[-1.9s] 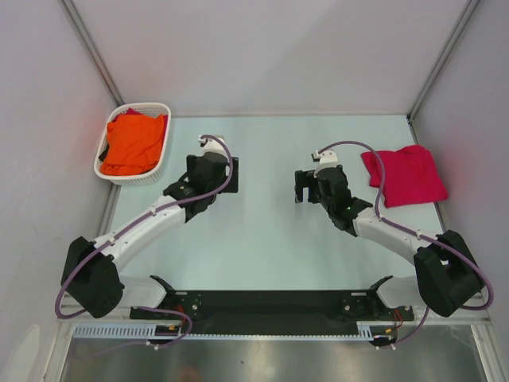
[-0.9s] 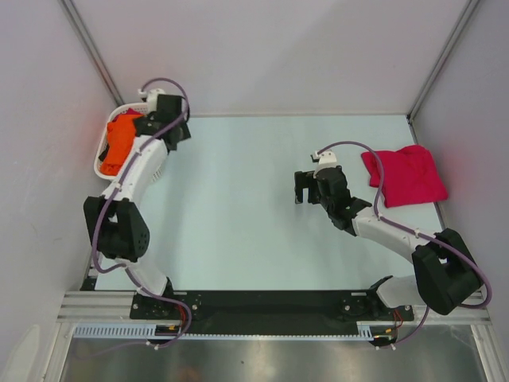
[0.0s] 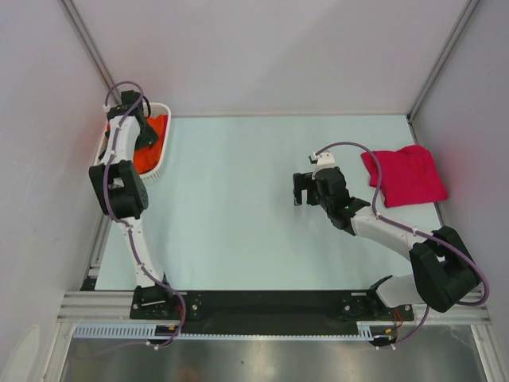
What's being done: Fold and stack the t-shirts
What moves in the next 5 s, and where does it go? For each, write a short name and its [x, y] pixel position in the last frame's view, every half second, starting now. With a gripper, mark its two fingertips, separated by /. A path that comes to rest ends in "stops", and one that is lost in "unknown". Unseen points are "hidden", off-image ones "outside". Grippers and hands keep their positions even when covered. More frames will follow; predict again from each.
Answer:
orange t-shirt: [134, 145] [134, 144] [132, 144] [191, 160] [240, 171] [246, 174] stops
robot's left gripper: [129, 160]/[150, 148] [145, 160]/[145, 160] [126, 136]/[126, 136] [207, 125]/[207, 125] [289, 183]/[295, 184] [259, 185]/[285, 192] [191, 155]/[220, 152] [161, 184]/[188, 174] [151, 188]/[176, 175] [154, 192]/[179, 179] [155, 193]/[180, 181]
robot's right gripper: [295, 190]/[320, 186] [296, 191]/[321, 187] [296, 191]/[321, 187] [316, 177]/[343, 178] [319, 178]/[346, 180] [299, 168]/[324, 167] [287, 184]/[311, 179] [255, 178]/[265, 173] [237, 174]/[242, 170] [244, 182]/[252, 177] [250, 184]/[258, 178]

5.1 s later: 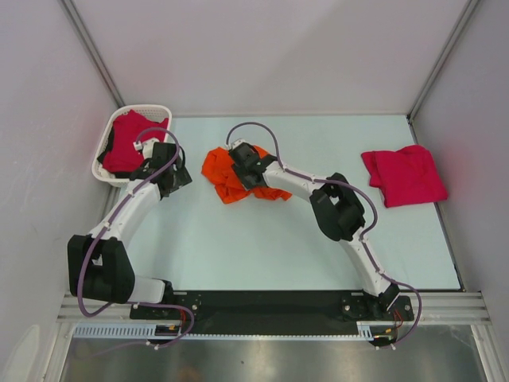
orange t-shirt: [245, 175] [247, 175] [254, 173] [258, 173] [258, 173] [258, 173] [259, 172] [261, 172] [274, 168] [282, 171] [281, 172]
robot's left gripper: [155, 193]/[180, 181] [157, 194]/[181, 181] [159, 194]/[183, 182] [159, 194]/[183, 182] [160, 194]/[185, 182] [161, 194]/[186, 183] [161, 195]/[186, 183] [162, 196]/[186, 185] [176, 196]/[201, 187] [214, 202]/[240, 200] [230, 182]/[256, 180]
robot's right gripper: [250, 184]/[258, 179] [260, 178]/[260, 178] [271, 163]/[271, 163] [277, 163]/[295, 157] [280, 167]/[291, 163] [277, 166]/[293, 161] [283, 166]/[284, 166] [291, 165]/[291, 165] [341, 136]/[341, 136] [364, 162]/[364, 162] [349, 144]/[376, 151]

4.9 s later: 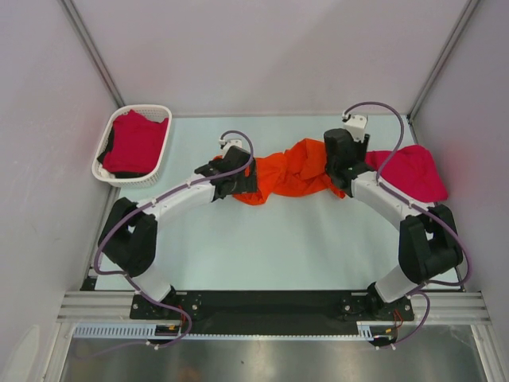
orange t-shirt: [281, 172] [280, 173] [280, 174] [284, 176] [278, 185] [274, 189] stops
robot's left gripper: [225, 187]/[251, 186] [242, 186]/[266, 185] [265, 180]/[265, 180] [247, 181]/[247, 181] [228, 230]/[228, 230] [216, 241]/[242, 245] [209, 225]/[237, 227] [206, 205]/[234, 205] [229, 184]/[251, 183] [243, 188]/[244, 188] [235, 185]/[235, 185]
robot's right gripper: [352, 148]/[364, 151] [343, 145]/[370, 151] [340, 147]/[367, 152] [331, 150]/[358, 153] [307, 172]/[331, 171] [294, 176]/[317, 170] [292, 178]/[308, 172] [288, 183]/[300, 178] [286, 187]/[298, 182] [287, 187]/[299, 182] [292, 181]/[292, 181]

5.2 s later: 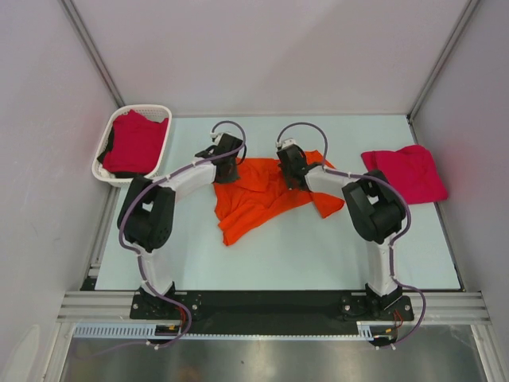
orange t-shirt: [272, 190] [269, 189] [267, 189] [261, 186] [251, 192] [240, 209] [248, 212] [270, 204] [272, 183] stops
robot's left gripper: [229, 180]/[229, 180] [219, 167]/[219, 167] [211, 166]/[211, 166] [185, 142]/[185, 142] [125, 171]/[125, 171] [85, 177]/[85, 177] [172, 123]/[172, 123] [204, 145]/[204, 145] [200, 111]/[200, 111] [197, 131]/[197, 131] [189, 140]/[189, 140]
robot's right gripper: [295, 180]/[295, 180] [304, 155]/[304, 155] [312, 156]/[312, 156] [334, 133]/[334, 133] [364, 153]/[364, 153] [347, 156]/[347, 156] [358, 126]/[358, 126] [338, 134]/[338, 134] [337, 116]/[337, 116] [339, 121]/[339, 121] [343, 121]/[343, 121]

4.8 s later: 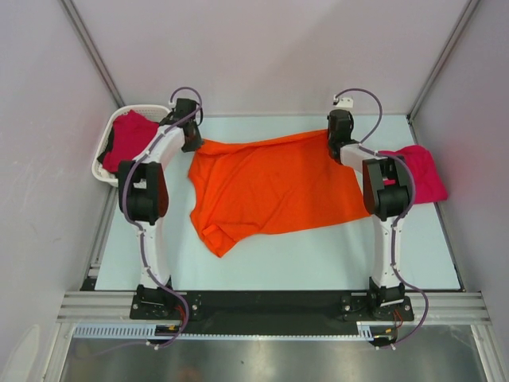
robot's left gripper: [195, 149]/[195, 149] [188, 142]/[188, 142] [190, 175]/[190, 175] [193, 188]/[193, 188] [194, 193]/[194, 193] [191, 194]/[191, 194] [192, 199]/[192, 199] [179, 207]/[204, 200] [166, 197]/[192, 189] [162, 194]/[188, 183] [199, 213]/[217, 209]
robot's right gripper: [341, 128]/[341, 128] [344, 122]/[344, 122] [341, 146]/[341, 146] [342, 160]/[342, 160] [344, 163]/[344, 163] [349, 155]/[349, 155] [351, 170]/[351, 170] [352, 178]/[352, 178] [352, 180]/[352, 180] [345, 176]/[370, 179] [324, 167]/[350, 170]

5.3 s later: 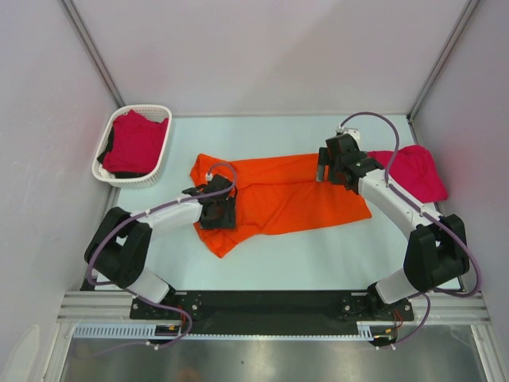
orange t-shirt: [275, 197] [275, 197] [275, 197] [275, 197] [275, 197] [275, 197] [275, 197] [274, 195] [272, 193] [270, 188] [269, 185]
robot's left gripper: [214, 228]/[232, 227] [224, 229]/[226, 229] [225, 228]/[225, 228] [225, 228]/[225, 228] [225, 227]/[225, 227] [225, 225]/[225, 225] [225, 224]/[225, 224] [218, 220]/[218, 220] [214, 209]/[214, 209] [209, 189]/[209, 189] [205, 185]/[205, 185]
robot's right gripper: [324, 175]/[350, 178] [326, 178]/[351, 180] [348, 204]/[372, 214] [356, 216]/[375, 229] [356, 223]/[356, 224] [348, 214]/[366, 231] [356, 212]/[368, 225] [354, 216]/[354, 216] [353, 208]/[353, 208] [344, 192]/[344, 192] [345, 184]/[345, 184]

